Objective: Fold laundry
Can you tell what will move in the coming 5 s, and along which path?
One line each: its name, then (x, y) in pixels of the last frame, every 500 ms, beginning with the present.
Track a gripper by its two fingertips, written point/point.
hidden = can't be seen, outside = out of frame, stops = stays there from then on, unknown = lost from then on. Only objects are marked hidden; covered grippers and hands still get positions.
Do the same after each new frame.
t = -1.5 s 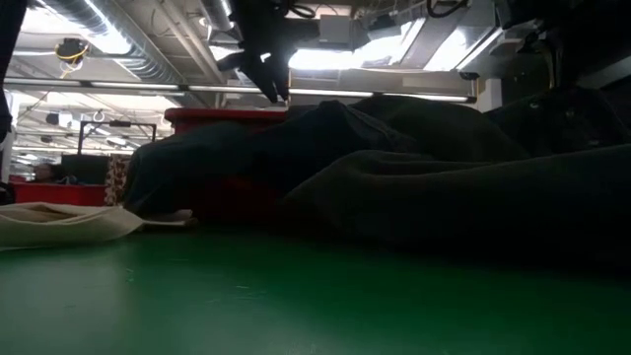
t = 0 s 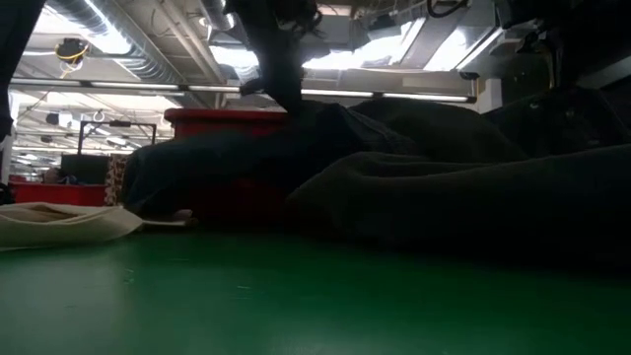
dark blue jeans: (424, 177) (403, 171) (383, 165) (381, 169) (385, 173) (385, 173) (385, 173) (385, 173) (385, 173) (367, 161) (350, 150)
left gripper: (295, 116)/(303, 112) (240, 84)/(247, 80) (186, 51)/(192, 48) (147, 67)/(189, 37) (146, 102)/(187, 54) (163, 112)/(191, 72) (179, 112)/(215, 84) (187, 115)/(217, 89) (184, 133)/(197, 123) outside outside

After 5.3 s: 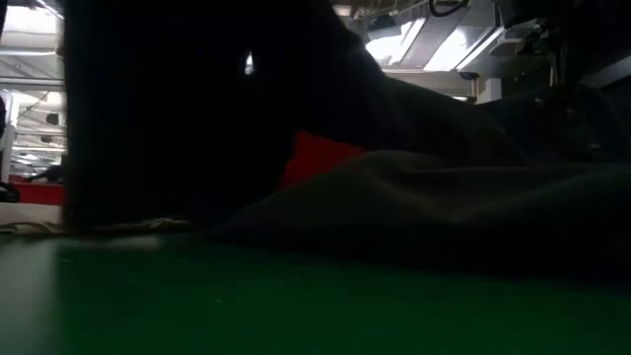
dark blue jeans: (340, 143) (424, 163) (434, 170) (430, 179) (429, 182) stops
left gripper: outside outside outside (251, 80)/(243, 75) (250, 72)/(241, 63) (239, 116)/(242, 100) (219, 183)/(232, 168) (222, 199)/(236, 186) (230, 202)/(245, 191) (235, 202)/(246, 194) (211, 212)/(221, 207)

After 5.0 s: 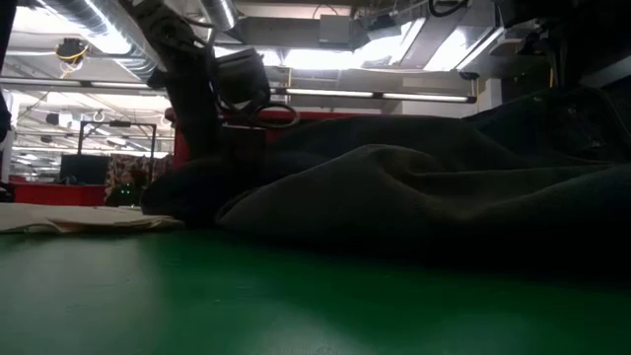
dark blue jeans: (429, 186) (429, 186) (414, 183) (389, 171) (369, 173) (348, 176) (311, 184) stops
left gripper: (211, 212)/(221, 207) (206, 213)/(216, 209) (207, 158)/(215, 156) (203, 25)/(210, 23) outside outside outside outside outside outside outside
right gripper: (560, 95)/(568, 95) (560, 95)/(568, 95) (558, 95)/(566, 95) (546, 93)/(554, 93) (545, 92)/(553, 92) (545, 91)/(552, 91) (540, 91)/(555, 91) (555, 64)/(579, 69) outside outside outside

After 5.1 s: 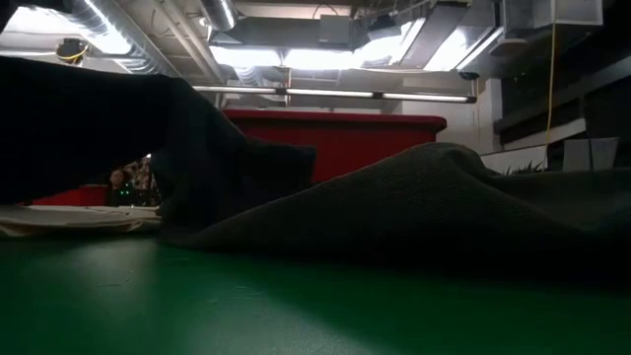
dark blue jeans: (311, 184) (311, 184) (311, 184) (311, 185) (311, 186) (315, 188) (317, 174) (316, 148) (323, 127) (326, 134) (330, 154)

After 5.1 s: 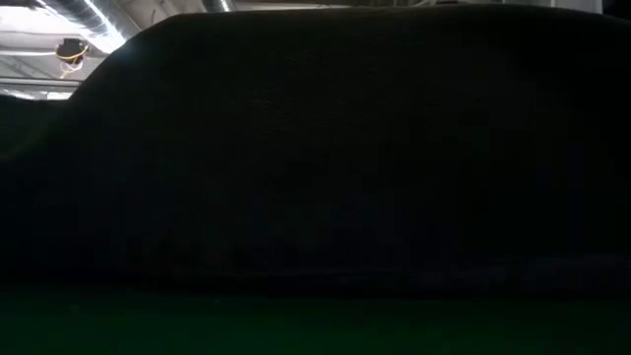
dark blue jeans: (330, 158) (330, 158) (330, 158) (330, 158) (330, 158) (330, 158) (329, 165) (328, 176) (326, 188) stops
left gripper: outside outside outside outside outside (177, 148)/(197, 143) (182, 155)/(201, 149) (191, 166)/(208, 160) (199, 178)/(214, 171) (204, 191)/(220, 185) (207, 206)/(225, 200)
right gripper: outside outside outside outside outside (473, 158)/(493, 158) (473, 164)/(492, 164) (472, 174)/(489, 174) (471, 183)/(487, 183) (492, 170)/(510, 170) (527, 140)/(550, 140)

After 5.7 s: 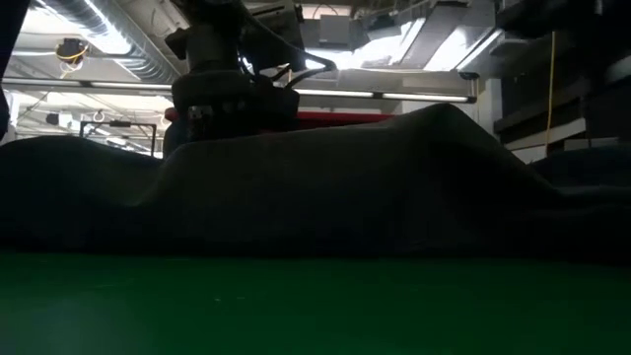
dark blue jeans: (325, 192) (325, 192) (325, 192) (327, 191) (332, 190) (336, 187) (339, 183) stops
left gripper: (212, 227)/(232, 222) (212, 227)/(232, 222) (212, 227)/(232, 222) (212, 227)/(232, 222) (212, 227)/(232, 222) (204, 189)/(227, 182) (192, 125)/(220, 115) outside outside outside outside

